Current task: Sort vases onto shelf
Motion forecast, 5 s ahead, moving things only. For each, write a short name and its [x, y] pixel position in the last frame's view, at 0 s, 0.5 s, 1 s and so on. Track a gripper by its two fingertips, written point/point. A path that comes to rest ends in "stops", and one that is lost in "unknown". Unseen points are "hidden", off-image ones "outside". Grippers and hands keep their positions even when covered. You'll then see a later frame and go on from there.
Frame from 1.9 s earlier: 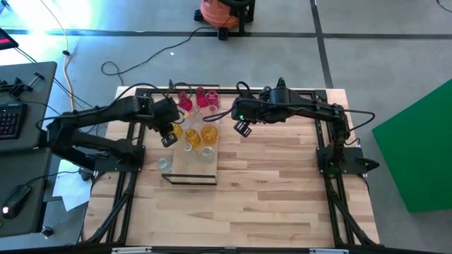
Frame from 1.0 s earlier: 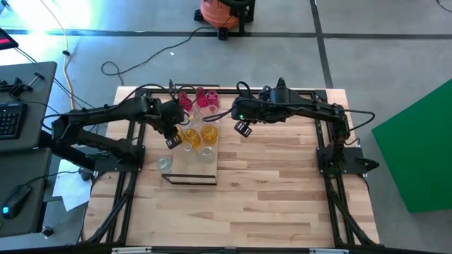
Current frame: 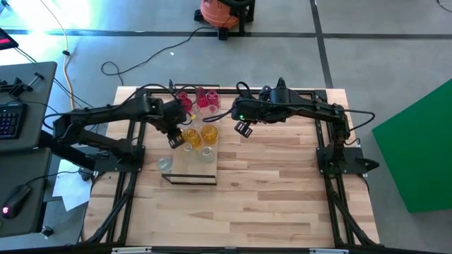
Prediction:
robot's left gripper: [177, 131]/[179, 135] [172, 130]/[174, 134] [165, 129]/[165, 132] [165, 129]/[165, 129] [167, 134]/[167, 134] [171, 135]/[171, 135] [173, 140]/[173, 140] [182, 140]/[182, 140] [186, 139]/[186, 139] stops

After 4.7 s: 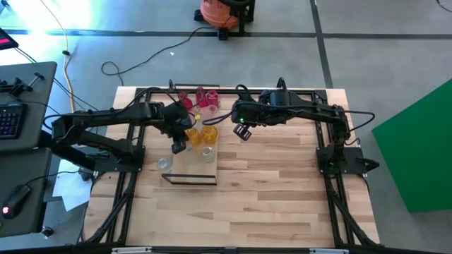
robot's left gripper: [188, 139]/[188, 139] [188, 136]/[189, 136] [188, 136]/[188, 136] [184, 134]/[184, 134] [169, 135]/[169, 135] [167, 134]/[167, 134] [172, 134]/[172, 134] [171, 134]/[171, 134] [153, 135]/[153, 135] [146, 142]/[146, 142] [151, 159]/[151, 159]
robot's right gripper: [247, 115]/[247, 115] [247, 115]/[247, 115] [247, 116]/[247, 116] [246, 119]/[246, 119] [246, 119]/[246, 119] [246, 119]/[246, 119] [246, 119]/[246, 119] [246, 121]/[246, 121] stops

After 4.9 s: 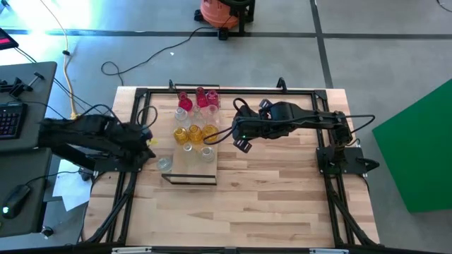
robot's left gripper: [155, 156]/[155, 156] [144, 150]/[144, 150] [157, 160]/[157, 160] [159, 162]/[159, 166] [159, 162]/[160, 168] [161, 159]/[162, 164] [163, 161]/[164, 167] [164, 161]/[165, 167] [168, 162]/[169, 168] [166, 165]/[166, 166] [163, 166]/[163, 167]

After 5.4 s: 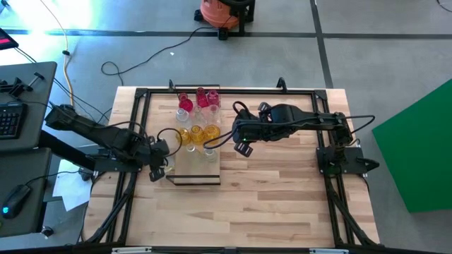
clear glass vase: [168, 162] [168, 161] [168, 157] [174, 157] [178, 157] stops
robot's left gripper: [164, 163]/[164, 164] [163, 162]/[163, 162] [164, 156]/[164, 156] [172, 157]/[173, 157] [175, 156]/[176, 156] [179, 156]/[180, 158] [179, 154]/[181, 158] [178, 152]/[180, 156] [163, 166]/[163, 166] [168, 168]/[168, 168] [173, 169]/[173, 169]
robot's right gripper: [245, 129]/[245, 129] [245, 129]/[245, 129] [245, 129]/[245, 129] [245, 129]/[245, 129] [245, 129]/[245, 129] [245, 129]/[245, 129] [245, 129]/[245, 129] [245, 133]/[245, 133] [248, 140]/[248, 140] [245, 140]/[245, 140] [245, 143]/[245, 143]

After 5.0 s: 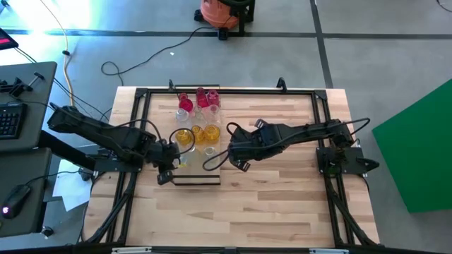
robot's left gripper: [173, 169]/[173, 169] [175, 166]/[175, 166] [178, 163]/[178, 163] [179, 166]/[179, 166] [164, 142]/[164, 142] [160, 141]/[160, 141] [166, 139]/[166, 139] [165, 132]/[165, 132] [162, 147]/[162, 147] [145, 125]/[145, 125] [169, 155]/[169, 155]
robot's right gripper: [245, 143]/[245, 143] [245, 143]/[245, 143] [245, 143]/[245, 143] [245, 143]/[245, 143] [266, 127]/[266, 127] [282, 143]/[282, 143] [290, 135]/[290, 135] [295, 128]/[295, 128] [293, 144]/[293, 144] stops

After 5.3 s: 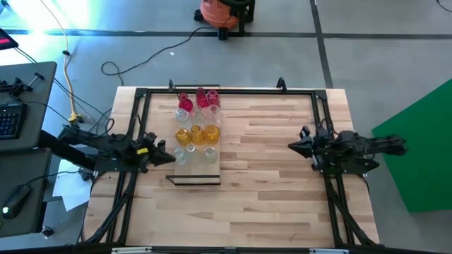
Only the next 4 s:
robot's left gripper: [175, 160]/[175, 160] [177, 158]/[177, 158] [183, 152]/[183, 152] [175, 161]/[175, 161] [172, 159]/[172, 159] [172, 138]/[172, 138] [176, 140]/[176, 140] stops
robot's right gripper: [289, 146]/[289, 146] [285, 143]/[285, 143] [284, 133]/[284, 133] stops

